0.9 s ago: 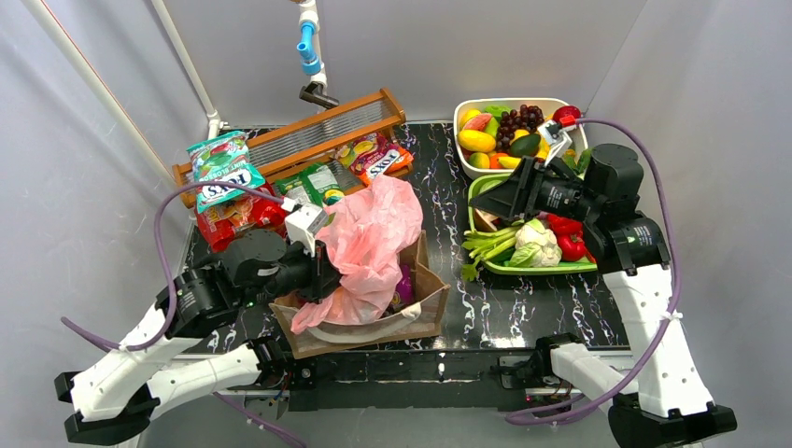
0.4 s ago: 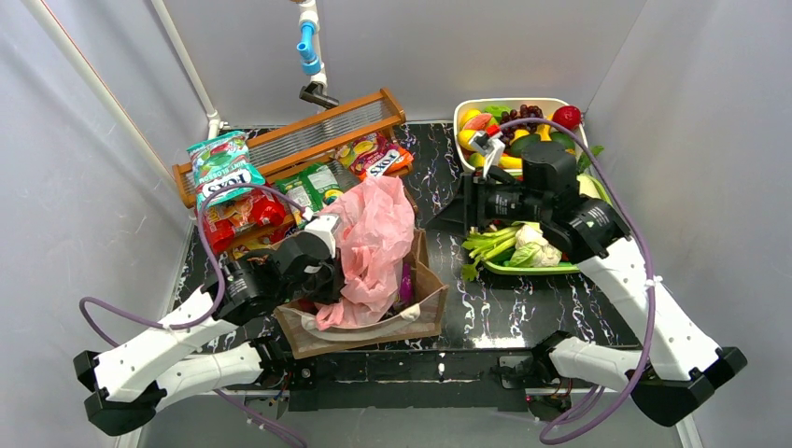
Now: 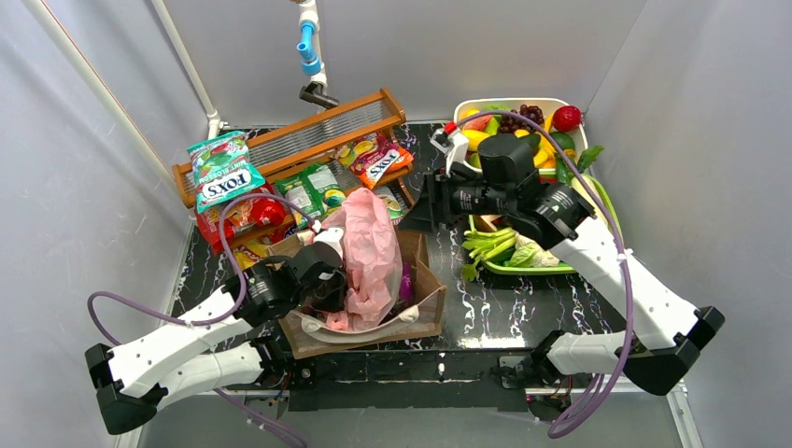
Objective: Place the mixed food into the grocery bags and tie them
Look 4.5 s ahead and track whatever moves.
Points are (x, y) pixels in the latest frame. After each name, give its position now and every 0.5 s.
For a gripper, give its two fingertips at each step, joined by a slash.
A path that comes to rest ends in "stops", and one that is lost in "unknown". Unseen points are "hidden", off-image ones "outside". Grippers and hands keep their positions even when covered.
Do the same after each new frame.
pink plastic bag: (364, 262) (368, 274) (371, 273) (367, 270) (363, 270) (363, 264) (378, 244) (394, 234) (400, 238) (403, 240)
brown tote bag: (359, 291) (359, 288) (359, 289) (359, 288) (359, 287) (362, 284) (374, 271) (389, 261) (398, 263) (402, 265)
left gripper: (348, 301)/(346, 293) (354, 315)/(353, 306) (357, 313)/(361, 282) (345, 300)/(345, 247) (306, 296)/(303, 237) (291, 300)/(294, 286) (299, 294)/(301, 286) (310, 284)/(312, 270) (323, 271)/(322, 239) (329, 264)/(328, 223)
right gripper: (396, 228)/(397, 224) (386, 228)/(388, 221) (408, 240)/(403, 227) (424, 253)/(414, 242) (427, 262)/(415, 252) (437, 256)/(429, 253) (459, 233)/(454, 229) (480, 223)/(471, 215) (492, 235)/(471, 215) (497, 241)/(471, 215)

